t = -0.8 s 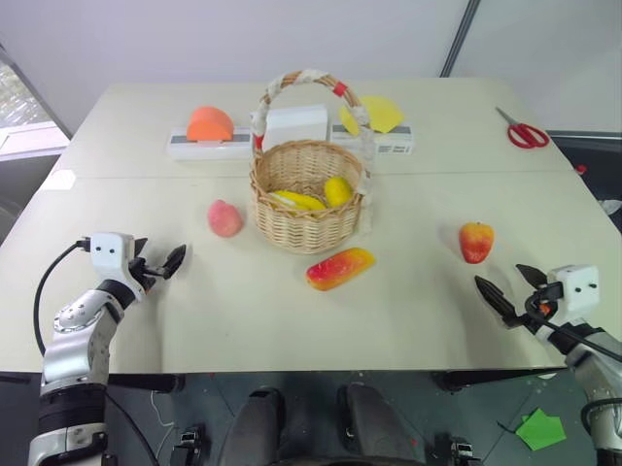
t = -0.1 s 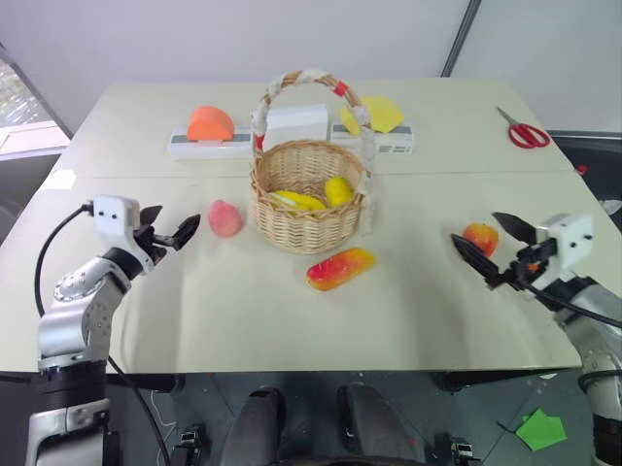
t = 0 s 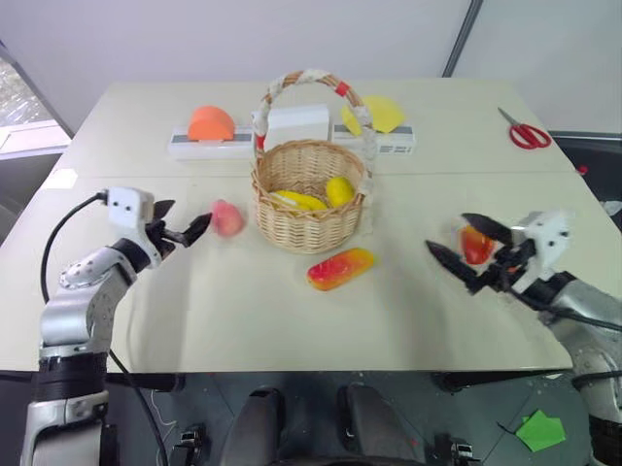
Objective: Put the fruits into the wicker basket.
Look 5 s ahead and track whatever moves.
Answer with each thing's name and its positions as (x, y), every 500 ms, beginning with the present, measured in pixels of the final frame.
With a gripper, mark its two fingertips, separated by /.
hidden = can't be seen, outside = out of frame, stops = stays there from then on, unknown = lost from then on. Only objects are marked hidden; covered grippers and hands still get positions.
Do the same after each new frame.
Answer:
pink peach: (224, 218) (224, 218) (264, 206) (304, 194) (332, 190) (336, 202) hidden hidden (332, 203) hidden hidden
red and yellow mango: (340, 269) (340, 269) (340, 269) (340, 269) (340, 269) (339, 264) (306, 198) (293, 176) (297, 180) stops
red and yellow apple: (476, 242) (476, 242) (476, 242) (476, 242) (476, 242) (476, 242) hidden (476, 242) (476, 242) (437, 226) (372, 200)
left gripper: (175, 200)/(212, 213) (224, 197)/(251, 220) (251, 175)/(279, 200) (278, 153)/(307, 180) (288, 138)/(317, 167) (260, 205)/(283, 242) (237, 215)/(260, 248) (236, 208)/(262, 239) (283, 214)/(305, 251) (297, 217)/(318, 256) (275, 212)/(299, 248)
right gripper: (425, 240)/(461, 214) (342, 282)/(364, 240) (345, 279)/(364, 234) (348, 276)/(363, 227) (346, 277)/(354, 227) (331, 275)/(333, 247) (301, 215)/(303, 185) (284, 183)/(295, 137) (373, 202)/(408, 169) (400, 207)/(444, 187) (343, 194)/(383, 173)

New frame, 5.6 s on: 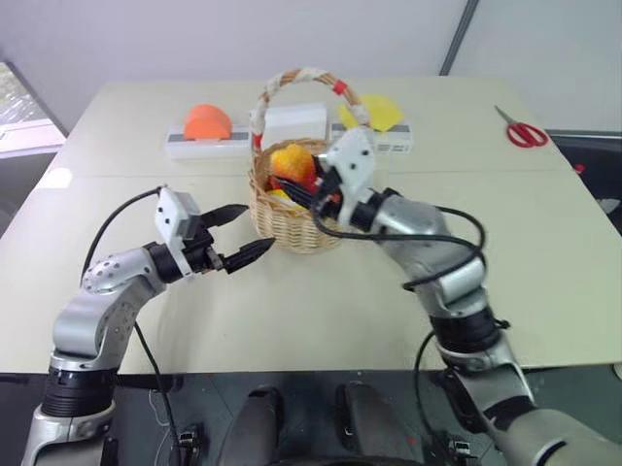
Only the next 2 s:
pink peach: hidden hidden (339, 201) (404, 189) (485, 185)
red and yellow mango: (299, 180) (303, 178) (302, 178) (368, 164) (455, 157)
red and yellow apple: (294, 168) (306, 171) (316, 176) (390, 166) (479, 161)
wicker basket: (310, 175) (311, 174) (313, 173) (385, 158) (472, 151)
yellow banana: (294, 202) (296, 202) (299, 201) (363, 184) (443, 172)
yellow lemon: hidden hidden (341, 188) (408, 178) (493, 177)
left gripper: (249, 207)/(276, 239) (254, 203)/(281, 234) (262, 202)/(288, 233) (270, 203)/(296, 234) (278, 201)/(304, 231)
right gripper: (275, 178)/(309, 155) (307, 173)/(339, 157) (343, 171)/(366, 162) (424, 174)/(438, 161) (505, 180)/(516, 163)

